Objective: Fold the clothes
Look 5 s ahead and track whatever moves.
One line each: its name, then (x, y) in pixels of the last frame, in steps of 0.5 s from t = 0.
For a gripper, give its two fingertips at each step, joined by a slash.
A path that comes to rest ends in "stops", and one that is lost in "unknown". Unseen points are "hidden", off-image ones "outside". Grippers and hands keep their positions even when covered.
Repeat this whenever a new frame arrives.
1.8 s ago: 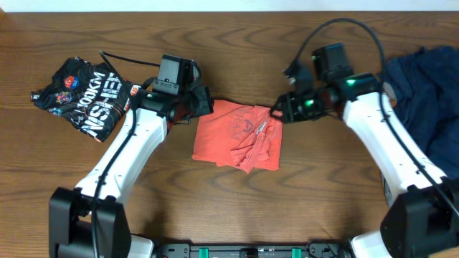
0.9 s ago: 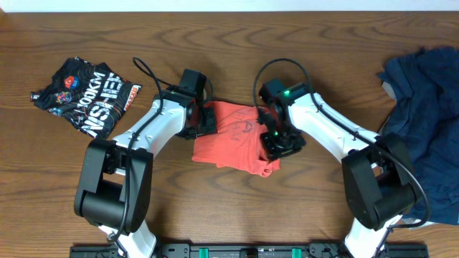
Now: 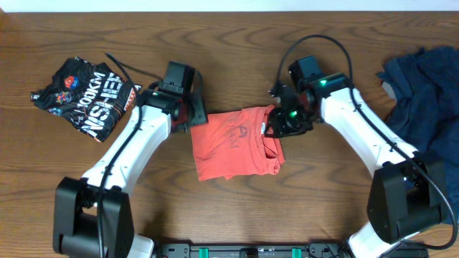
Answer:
red folded t-shirt: (236, 143) (236, 143) (242, 139) (243, 138) (243, 138) (243, 138) (247, 135) (195, 103) (133, 87) (90, 95) (86, 101)
robot's left gripper: (187, 113)/(205, 109) (191, 121)/(207, 119) (180, 162)/(197, 161) (187, 132)/(216, 129) (208, 99)/(235, 103) (229, 117)/(248, 119) (242, 124)/(243, 124) (196, 88)/(196, 88) (85, 68)/(86, 67) (47, 90)/(63, 78) (36, 97)/(63, 76)
robot's right gripper: (262, 135)/(273, 134) (245, 156)/(257, 151) (269, 142)/(284, 138) (284, 118)/(300, 116) (290, 133)/(309, 133) (291, 136)/(310, 136) stops

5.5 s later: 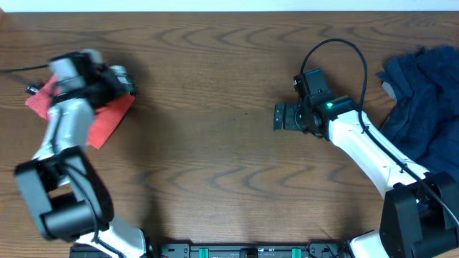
robot's left gripper: (114, 92)/(141, 80) (163, 161)/(194, 154) (155, 186)/(189, 178) (140, 160)/(177, 158) (125, 156)/(165, 154) stops
robot's right gripper: (276, 116)/(308, 120) (304, 131)/(335, 143) (309, 166)/(343, 178) (325, 145)/(360, 155) (342, 147)/(379, 159) (342, 149)/(379, 161) (346, 152)/(386, 159) (333, 144)/(372, 142) (327, 146)/(367, 142) stops

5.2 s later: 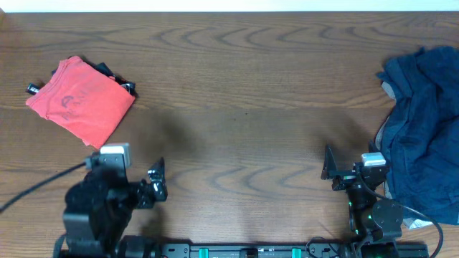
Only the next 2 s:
robot's left gripper: (122, 160)/(163, 159) (124, 164)/(162, 162) (128, 145)/(166, 144) stops

